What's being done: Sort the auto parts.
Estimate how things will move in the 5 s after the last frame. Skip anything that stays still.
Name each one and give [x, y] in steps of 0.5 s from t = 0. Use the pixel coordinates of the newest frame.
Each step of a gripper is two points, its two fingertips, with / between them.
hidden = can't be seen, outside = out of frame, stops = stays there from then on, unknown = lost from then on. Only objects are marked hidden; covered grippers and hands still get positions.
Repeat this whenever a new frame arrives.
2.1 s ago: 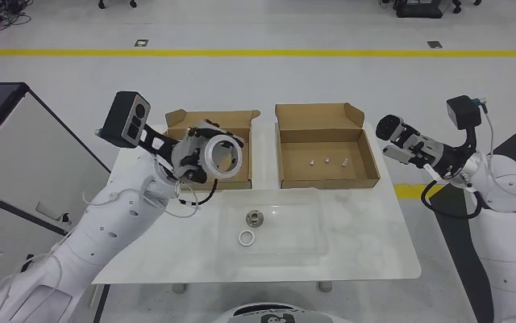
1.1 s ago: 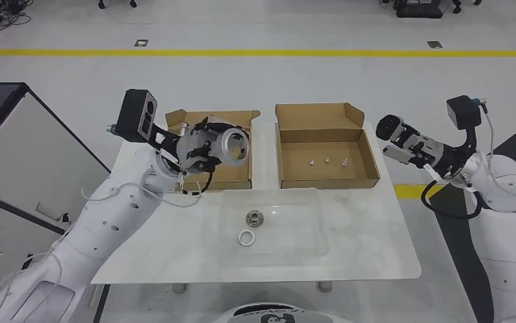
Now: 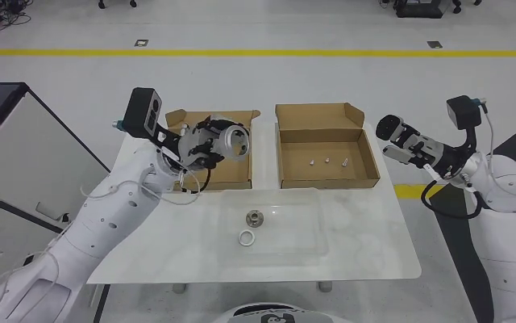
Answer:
silver metal ring: [235, 142] [201, 128] [197, 119] [239, 108] [239, 117] [239, 126] [236, 139] [231, 153] [230, 160] [231, 164] [234, 165]
robot's left gripper: [241, 128]/[241, 129] [197, 103]/[196, 104] [196, 102]/[195, 104] [250, 92]/[250, 93] [256, 105]/[257, 106] [240, 118]/[241, 119] [235, 135]/[235, 136] [228, 148]/[228, 149] [227, 154]/[227, 154] [228, 159]/[228, 159] [222, 137]/[235, 168]

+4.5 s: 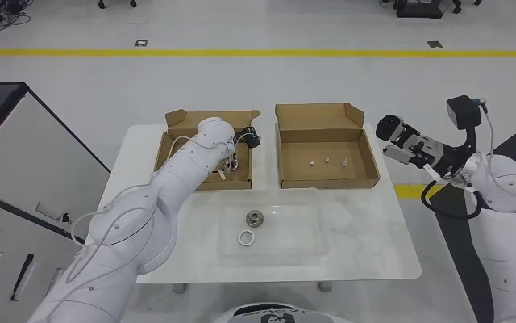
robot's left gripper: [228, 159]/[228, 159] [222, 137]/[235, 168] [227, 111]/[243, 147] [255, 112]/[268, 153] [258, 143]/[267, 190] [256, 176]/[260, 224] [249, 189]/[252, 237] [255, 196]/[255, 244] [256, 198]/[257, 242] [253, 201]/[255, 235] [251, 205]/[253, 228]

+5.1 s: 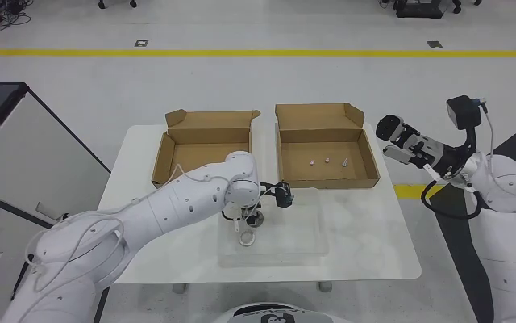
four-hole metal flange: [255, 218] [255, 218] [255, 218] [256, 218] [264, 216] [272, 211] [273, 204] [278, 180] [282, 155] [236, 134] [180, 112]
robot's left gripper: [251, 204]/[253, 228] [251, 204]/[253, 226] [253, 205]/[254, 228] [254, 214]/[254, 220] [262, 211]/[262, 216] [269, 205]/[270, 211] [270, 203]/[270, 210] [285, 171]/[287, 177] [283, 153]/[282, 159] [251, 128]/[242, 136] [182, 104]/[163, 114]

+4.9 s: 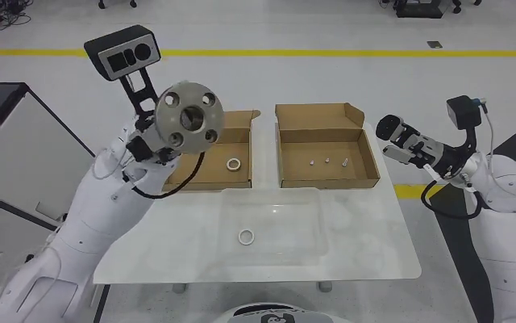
four-hole metal flange: [189, 118] [142, 90] [233, 115] [181, 107] [221, 117] [183, 109] [158, 102] [180, 96] [252, 93] [281, 124] [259, 135]
robot's left gripper: [201, 113]/[185, 123] [161, 86]/[141, 96] [240, 110]/[229, 119] [194, 102]/[177, 113] [229, 111]/[217, 121] [231, 124]/[217, 134] [168, 94]/[147, 105] [169, 93]/[149, 103] [256, 90]/[249, 96] [276, 121]/[278, 124] [255, 134]/[259, 136]

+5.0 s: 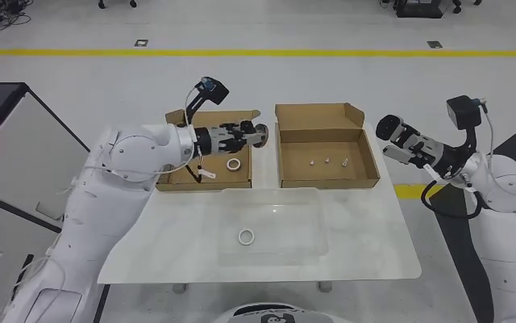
four-hole metal flange: [259, 135] [220, 132] [208, 149] [210, 158] [211, 164] stops
robot's left gripper: [255, 134]/[259, 136] [217, 131]/[221, 133] [204, 147]/[208, 149] [207, 157]/[211, 160] [207, 161]/[211, 163] [205, 162]/[208, 164] [204, 162]/[210, 166] [198, 144]/[227, 164] [213, 127]/[242, 152] [237, 150]/[259, 191] [244, 176]/[263, 222]

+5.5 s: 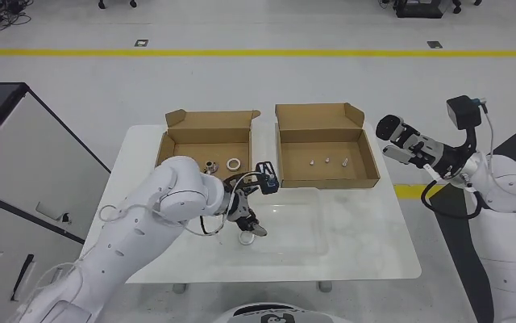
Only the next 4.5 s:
silver metal ring: [247, 237] [247, 237] [247, 237] [247, 237] [247, 237] [247, 237] [251, 237] [266, 226] [285, 210] [296, 200]
robot's left gripper: [249, 188]/[264, 236] [248, 201]/[260, 247] [246, 218]/[251, 240] [243, 219]/[247, 240] [244, 222]/[247, 241] [243, 222]/[247, 241] [246, 230]/[247, 235] [264, 221]/[264, 221] [290, 202]/[290, 203] [294, 192]/[294, 193]

